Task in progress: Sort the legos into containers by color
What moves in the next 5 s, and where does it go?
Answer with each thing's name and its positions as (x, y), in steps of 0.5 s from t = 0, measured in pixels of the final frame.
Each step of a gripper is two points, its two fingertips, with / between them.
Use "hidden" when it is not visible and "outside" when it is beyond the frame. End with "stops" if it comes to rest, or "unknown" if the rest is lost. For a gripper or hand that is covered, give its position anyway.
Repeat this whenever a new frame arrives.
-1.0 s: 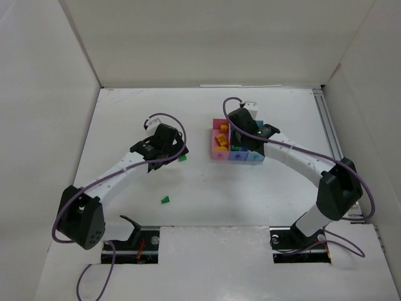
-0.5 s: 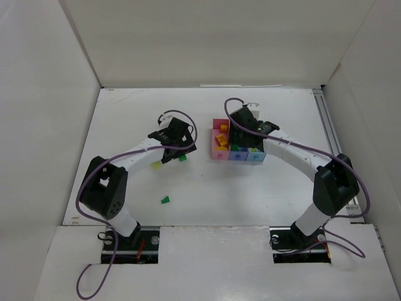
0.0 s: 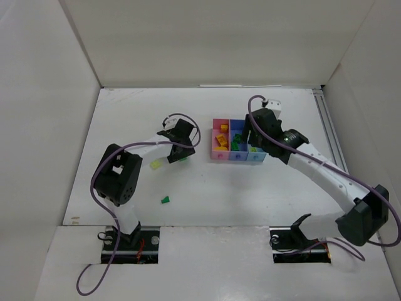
dark green square lego: (182, 158) (187, 155) hidden hidden (238, 130) (238, 130) (238, 130) (238, 130) (238, 130) (238, 130) hidden
robot's left gripper: (177, 159)/(189, 154) (185, 154)/(190, 152) (230, 124)/(236, 124) (229, 130)/(245, 131) (169, 144)/(191, 135) (130, 178)/(145, 159) (129, 180)/(144, 160) (129, 180)/(144, 160) (137, 173)/(153, 155) (142, 170)/(158, 155) (147, 169)/(160, 158)
robot's right gripper: (245, 135)/(263, 138) (269, 139)/(287, 145) (279, 145)/(297, 152) (281, 145)/(300, 152) (220, 165)/(235, 156) (170, 208)/(173, 190) (165, 206)/(167, 191) (167, 199)/(168, 195) (202, 144)/(206, 141) (241, 141)/(246, 140) (239, 132)/(255, 128)

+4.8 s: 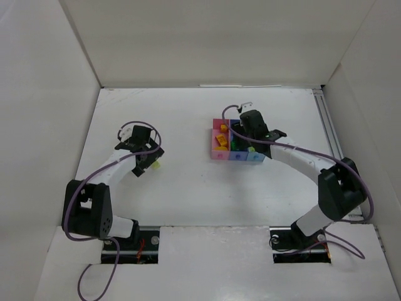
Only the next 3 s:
lime green lego: (155, 165) (157, 165) (165, 162) hidden (258, 145) stops
robot's left gripper: (144, 170)/(159, 156) (149, 169)/(160, 160) (157, 165)/(162, 162) (232, 126)/(239, 127) (252, 129)/(262, 131) (232, 128)/(254, 132) (157, 157)/(179, 148)
robot's right gripper: (237, 140)/(250, 137) (246, 126)/(262, 123) (258, 129)/(276, 128) (284, 136)/(308, 145) (307, 142)/(329, 155) (301, 143)/(324, 155) (289, 144)/(311, 154)

